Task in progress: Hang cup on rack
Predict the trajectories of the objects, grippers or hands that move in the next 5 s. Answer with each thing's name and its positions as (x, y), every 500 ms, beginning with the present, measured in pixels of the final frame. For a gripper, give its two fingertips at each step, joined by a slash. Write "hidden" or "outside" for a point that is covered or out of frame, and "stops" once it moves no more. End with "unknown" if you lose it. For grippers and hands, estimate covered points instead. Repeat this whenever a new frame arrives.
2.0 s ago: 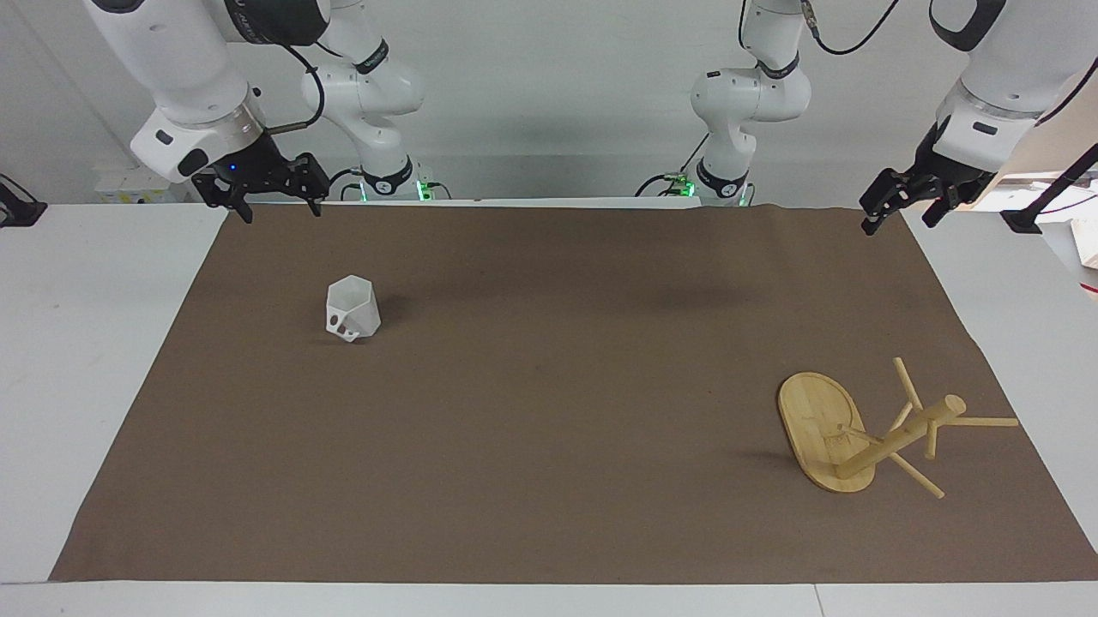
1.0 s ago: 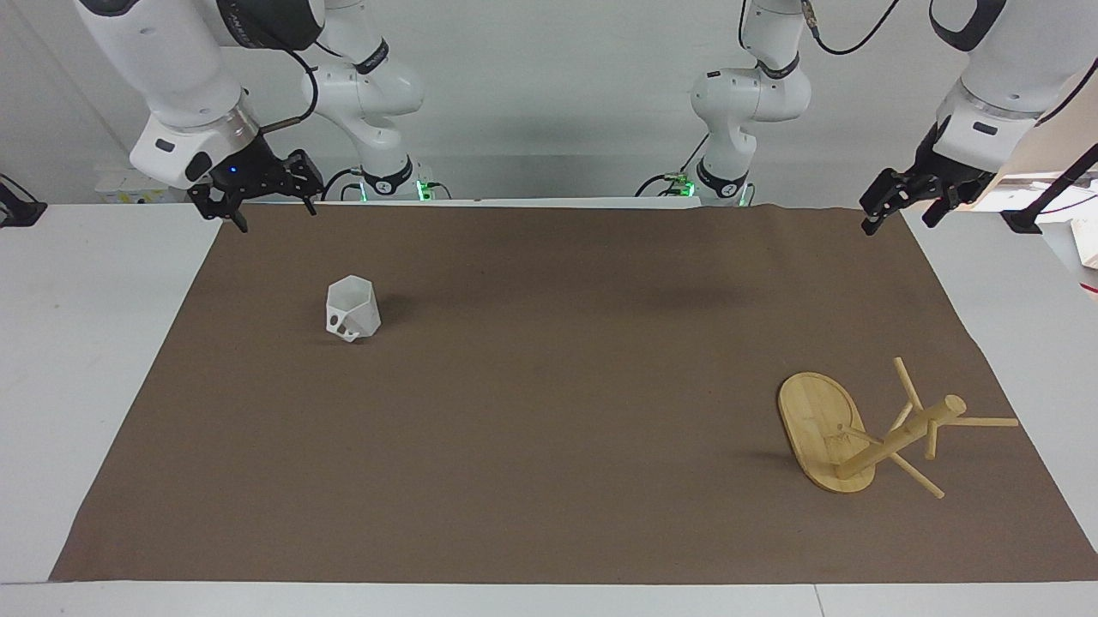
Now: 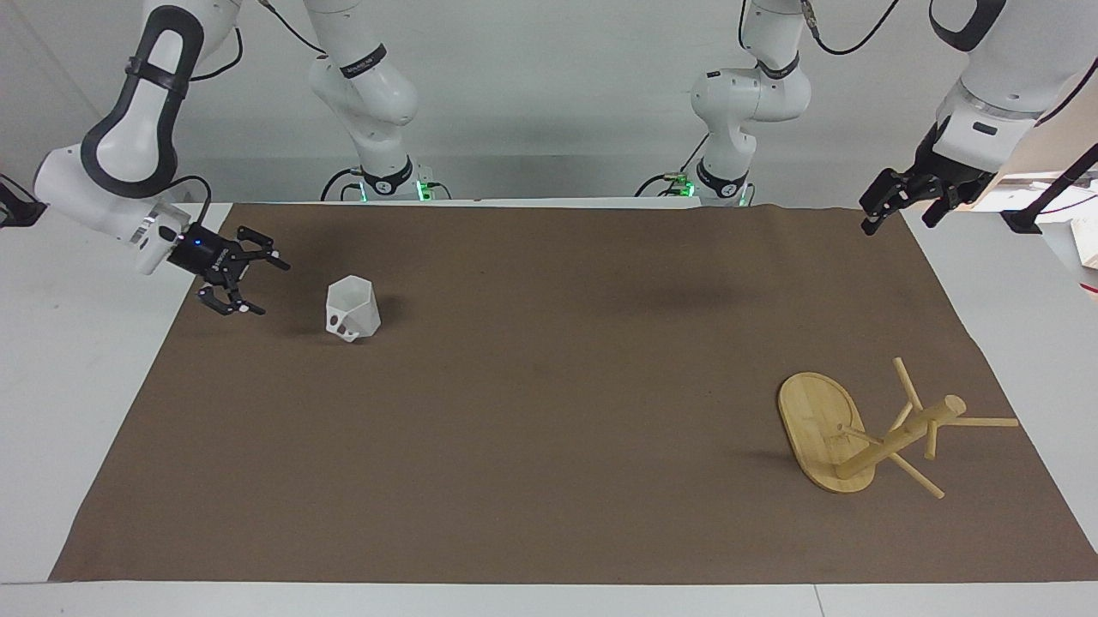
white faceted cup: (352, 308) (352, 308) (352, 308) (352, 308) (354, 309) (359, 310) (390, 310) (462, 302) (508, 296) (537, 295) (537, 295)
robot's left gripper: (872, 229)/(928, 221) (872, 229)/(928, 221) (872, 229)/(928, 221) (872, 229)/(928, 221) (872, 229)/(928, 221) (872, 229)/(928, 221) (818, 231)/(878, 227) (684, 267)/(739, 261) (569, 266)/(620, 261) (544, 271)/(594, 265) (537, 281)/(570, 277)
robot's right gripper: (263, 312)/(286, 271) (305, 321)/(324, 282) (323, 321)/(341, 283) (334, 322)/(351, 284) (348, 328)/(366, 290) (365, 332)/(381, 296) (393, 331)/(402, 300) (475, 322)/(482, 284) (538, 320)/(546, 283) stops

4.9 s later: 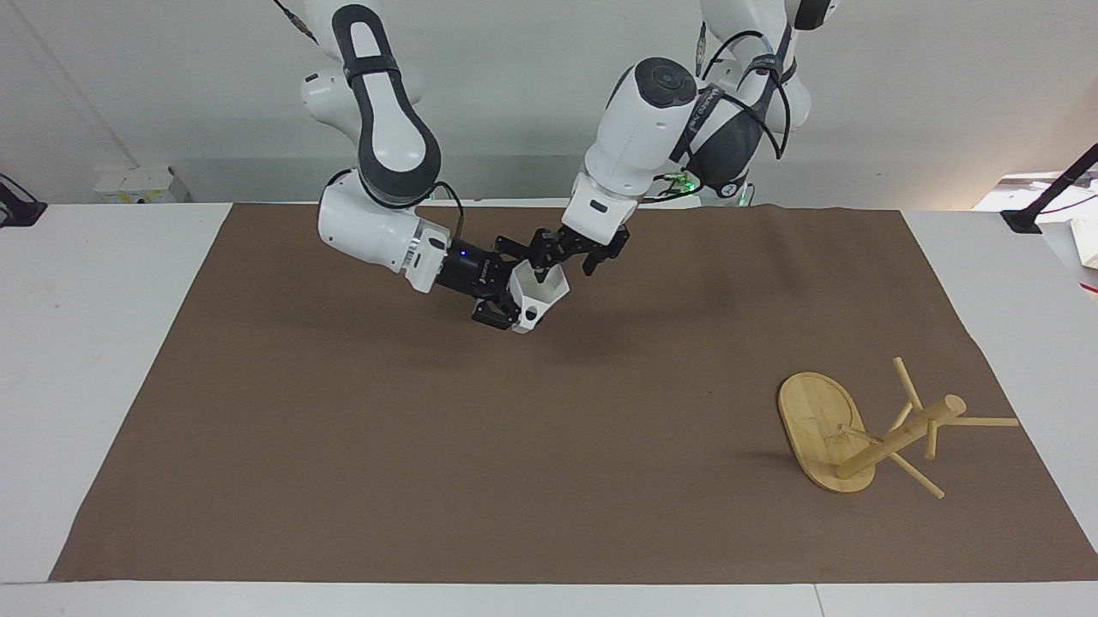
white faceted cup: (537, 295) (538, 295) (548, 299) (575, 313) (674, 355) (763, 386) (791, 400) (810, 405) (834, 437) (844, 437) (845, 441)
robot's left gripper: (539, 279)/(584, 273) (549, 286)/(556, 285) (554, 290)/(559, 289) (586, 304)/(588, 303) (708, 347)/(709, 346) (784, 370)/(784, 369) (797, 383)/(797, 382) (819, 387)/(819, 385) (838, 391)/(840, 388) (851, 386)/(871, 366) (867, 308)/(893, 289)
robot's right gripper: (542, 319)/(551, 281) (544, 318)/(553, 279) (546, 319)/(556, 280) (534, 321)/(546, 273) (417, 323)/(428, 273) (299, 277)/(341, 230) (228, 227)/(293, 210) (230, 217)/(297, 209) stops

